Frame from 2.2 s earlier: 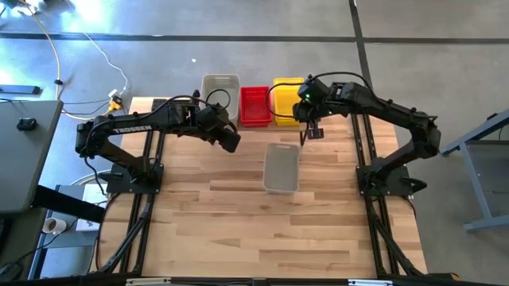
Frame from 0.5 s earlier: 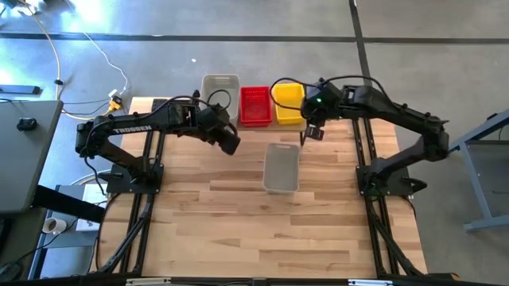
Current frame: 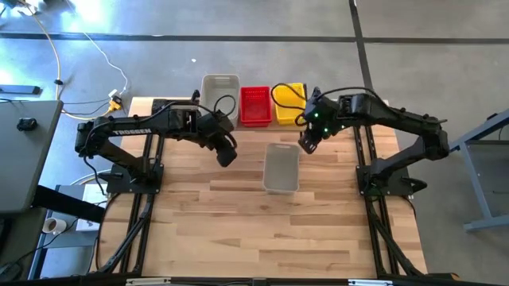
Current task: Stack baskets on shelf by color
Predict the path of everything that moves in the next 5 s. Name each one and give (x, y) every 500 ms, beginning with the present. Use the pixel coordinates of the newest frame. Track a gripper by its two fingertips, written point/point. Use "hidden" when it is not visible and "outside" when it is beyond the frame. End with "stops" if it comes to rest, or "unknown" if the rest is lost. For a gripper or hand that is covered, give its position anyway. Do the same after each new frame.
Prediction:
gray plastic basket: (282, 168) (282, 168) (282, 168) (282, 168) (282, 168) (282, 168) (280, 168) (272, 168) (259, 167) (247, 167) (239, 163)
robot's left gripper: (230, 143)/(233, 148) (231, 159)/(232, 165) (228, 159)/(228, 166) (228, 159)/(228, 166) (228, 159)/(229, 165) (228, 157)/(229, 163) (228, 157)/(229, 163) (227, 160)/(228, 168) (226, 174)/(226, 183) (229, 185)/(228, 196) (229, 186)/(228, 197)
robot's right gripper: (303, 138)/(306, 134) (303, 156)/(308, 154) (307, 168)/(311, 165) (313, 170)/(318, 167) (298, 168)/(302, 166) (294, 164)/(299, 163) (292, 169)/(294, 169) (280, 165)/(280, 165) (271, 155)/(271, 155) (256, 154)/(256, 154) (248, 148)/(248, 148)

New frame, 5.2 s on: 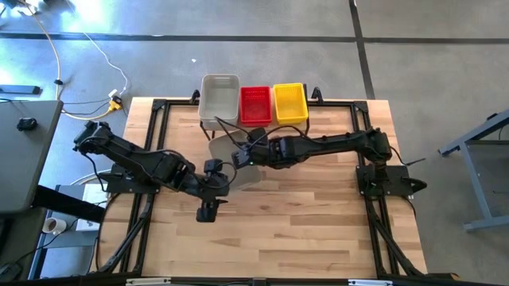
gray plastic basket: (235, 161) (231, 163) (226, 166) (224, 164) (224, 164) (228, 160) (227, 158) (220, 140) (213, 108) (215, 95) (216, 86)
robot's left gripper: (229, 189)/(228, 200) (228, 190)/(226, 200) (223, 183)/(223, 193) (222, 190)/(222, 193) (221, 191)/(221, 191) (218, 189)/(218, 189) (217, 187)/(217, 187) (207, 172)/(207, 172) (202, 137)/(202, 137) (201, 113)/(201, 113) (202, 108)/(202, 108)
robot's right gripper: (247, 147)/(247, 147) (243, 149)/(243, 149) (241, 158)/(241, 158) (240, 159)/(240, 159) (241, 160)/(242, 160) (235, 164)/(241, 160) (241, 151)/(248, 147) (247, 144)/(254, 139) (248, 141)/(255, 137) (250, 129)/(256, 125) (250, 122)/(257, 118)

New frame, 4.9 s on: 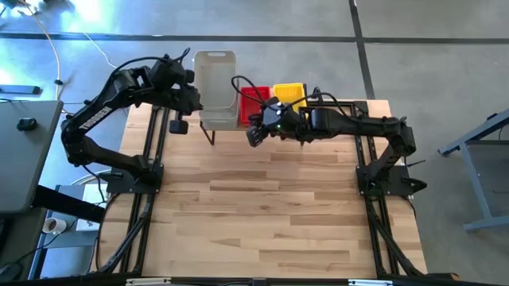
gray plastic basket: (216, 85) (218, 88) (219, 91) (219, 95) stops
robot's left gripper: (202, 108)/(202, 108) (204, 113)/(204, 113) (206, 114)/(206, 114) (207, 113)/(207, 115) (205, 104)/(205, 111) (201, 99)/(202, 106) (202, 101)/(203, 108) (209, 109)/(209, 115) (210, 108)/(210, 115) (209, 109)/(209, 116) (210, 120)/(209, 126)
robot's right gripper: (250, 123)/(257, 118) (250, 123)/(257, 118) (250, 123)/(257, 119) (250, 123)/(257, 119) (252, 120)/(258, 115) (279, 95)/(287, 92) (303, 75)/(311, 73) (302, 77)/(309, 75) (300, 82)/(307, 80) stops

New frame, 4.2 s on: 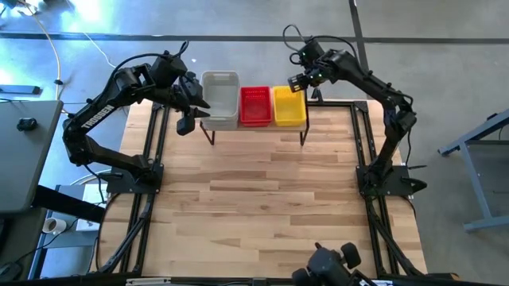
robot's left gripper: (209, 108)/(209, 115) (208, 112)/(208, 118) (210, 126)/(210, 132) (198, 141)/(198, 147) (195, 147)/(194, 154) (202, 148)/(202, 154) stops
robot's right gripper: (300, 85)/(306, 82) (304, 81)/(311, 79) (292, 92)/(299, 88) (265, 98)/(271, 94) (271, 92)/(276, 88) (328, 78)/(334, 72) (342, 101)/(347, 96) (331, 125)/(336, 120) (323, 139)/(327, 135) stops

